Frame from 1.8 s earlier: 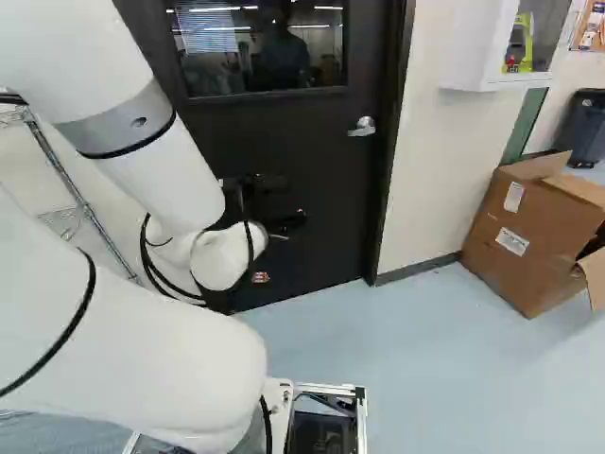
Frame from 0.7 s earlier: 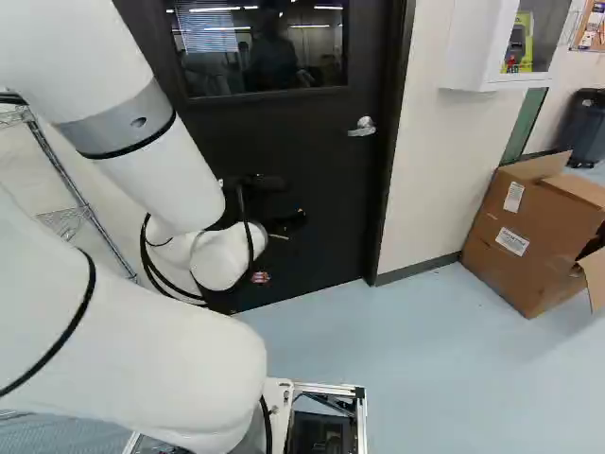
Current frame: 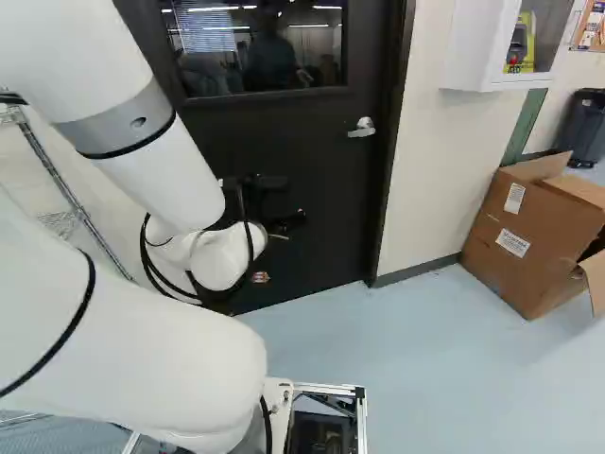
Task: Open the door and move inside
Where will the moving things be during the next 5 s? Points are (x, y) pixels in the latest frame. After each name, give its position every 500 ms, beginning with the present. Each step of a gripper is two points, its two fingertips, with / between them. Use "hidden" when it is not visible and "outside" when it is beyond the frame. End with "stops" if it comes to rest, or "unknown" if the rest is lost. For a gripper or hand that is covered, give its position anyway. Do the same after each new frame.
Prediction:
black door with window and silver lever handle: (270, 150) (233, 156) (199, 162) (187, 165) stops
black robot gripper: (272, 209)/(305, 216) (272, 209)/(305, 216) (272, 209)/(305, 216) (272, 209)/(305, 216) (273, 207)/(306, 213) (274, 191)/(308, 197) (276, 173)/(309, 178) (275, 154)/(308, 158) (271, 138)/(303, 138) (269, 128)/(300, 126) (271, 125)/(302, 123)

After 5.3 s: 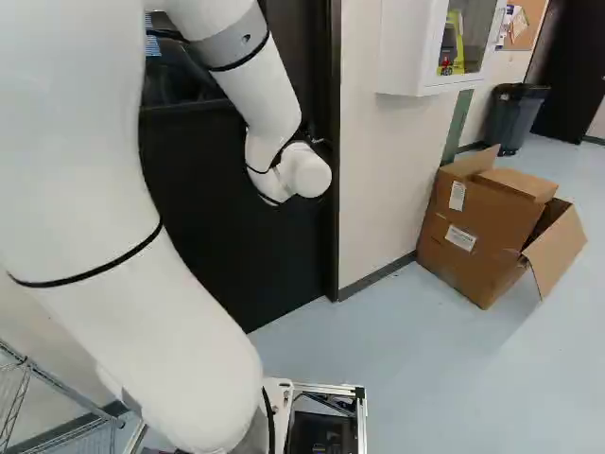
black robot gripper: (272, 126)/(302, 124) (272, 133)/(302, 132) (273, 141)/(302, 140) (270, 151)/(300, 150) (267, 156)/(298, 156) (266, 159)/(297, 158) (264, 161)/(295, 160) (263, 157)/(295, 156) (264, 147)/(297, 146) (268, 137)/(300, 135) (272, 127)/(303, 126)

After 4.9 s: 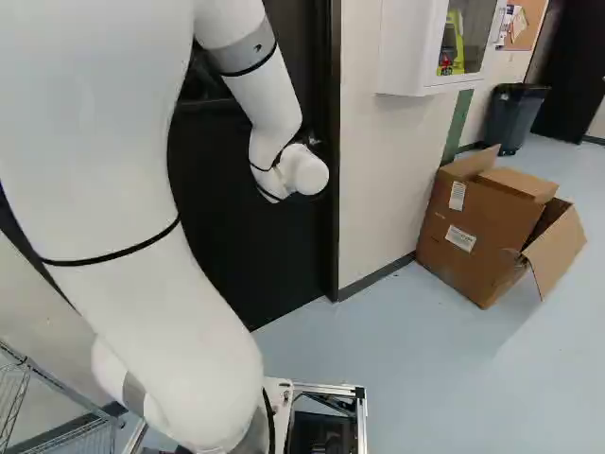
black door with window and silver lever handle: (186, 166) (186, 166) (186, 166) (186, 166) (186, 165) (185, 165) (183, 164) (180, 163) (176, 161) (172, 160) (168, 159)
black robot gripper: (271, 128)/(302, 126) (273, 127)/(303, 125) (276, 133)/(303, 132) (280, 140)/(303, 139) (283, 146)/(301, 146) (286, 152)/(297, 152) (286, 153)/(294, 153) (284, 152)/(292, 152) (281, 150)/(289, 150) (277, 148)/(284, 148) (271, 147)/(279, 147)

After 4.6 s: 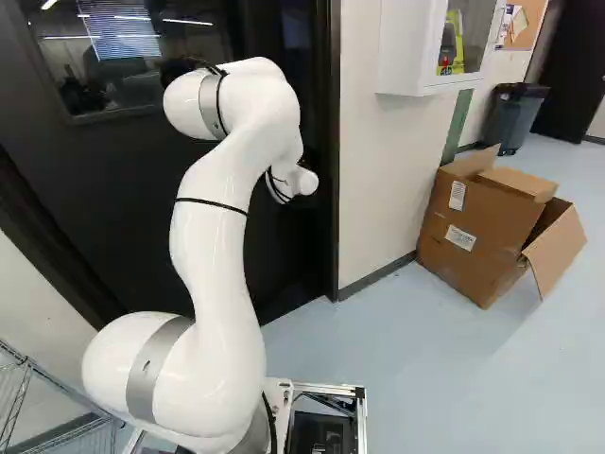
black robot gripper: (276, 148)/(284, 148) (270, 147)/(277, 147) (264, 147)/(271, 147) (256, 147)/(270, 148) (245, 149)/(268, 150) (237, 150)/(263, 151) (231, 151)/(258, 151) (226, 151)/(252, 152) (227, 151)/(250, 152) (228, 150)/(247, 151) (229, 149)/(244, 150)

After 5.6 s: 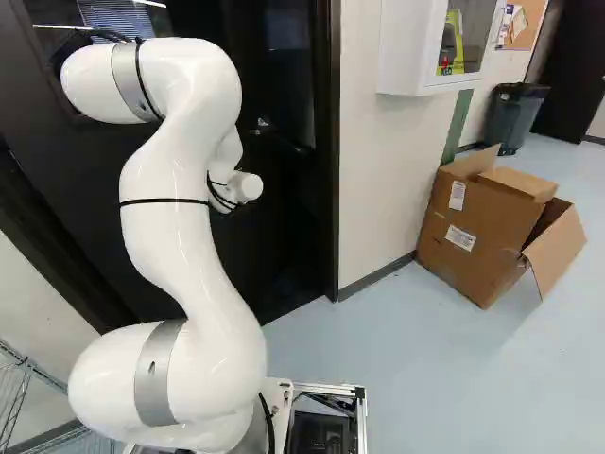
black door with window and silver lever handle: (158, 157) (156, 156) (156, 156) (156, 156) (156, 156) (156, 156) (153, 159) (147, 165) (141, 172) (135, 180) (130, 188)
black robot gripper: (231, 149)/(240, 149) (231, 149)/(238, 149) (235, 155)/(242, 156) (247, 162)/(255, 163) (265, 173)/(273, 174) (278, 184)/(286, 186) (283, 189)/(291, 191) stops

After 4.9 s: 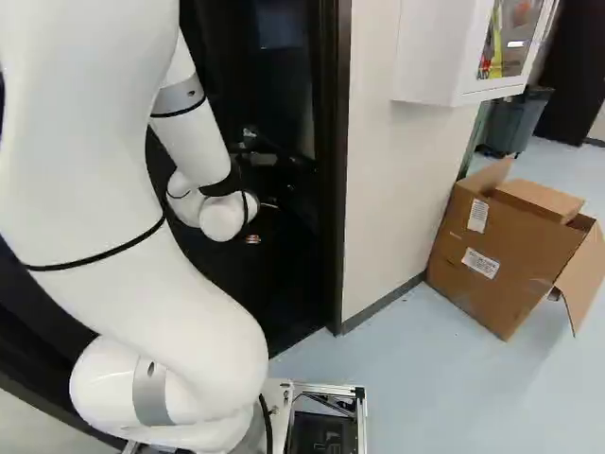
black door with window and silver lever handle: (130, 187) (130, 189) (130, 190) (130, 191) (130, 191) (130, 191) (130, 191) (129, 191) (127, 190) (123, 189) (118, 187)
black robot gripper: (285, 191)/(293, 193) (284, 190)/(291, 192) (282, 189)/(289, 191) (278, 189)/(286, 190) (275, 188)/(282, 190) (270, 188)/(278, 190) (265, 187)/(272, 189) (256, 186)/(264, 188) (247, 185)/(254, 187) (237, 183)/(244, 185) (228, 182)/(235, 184)

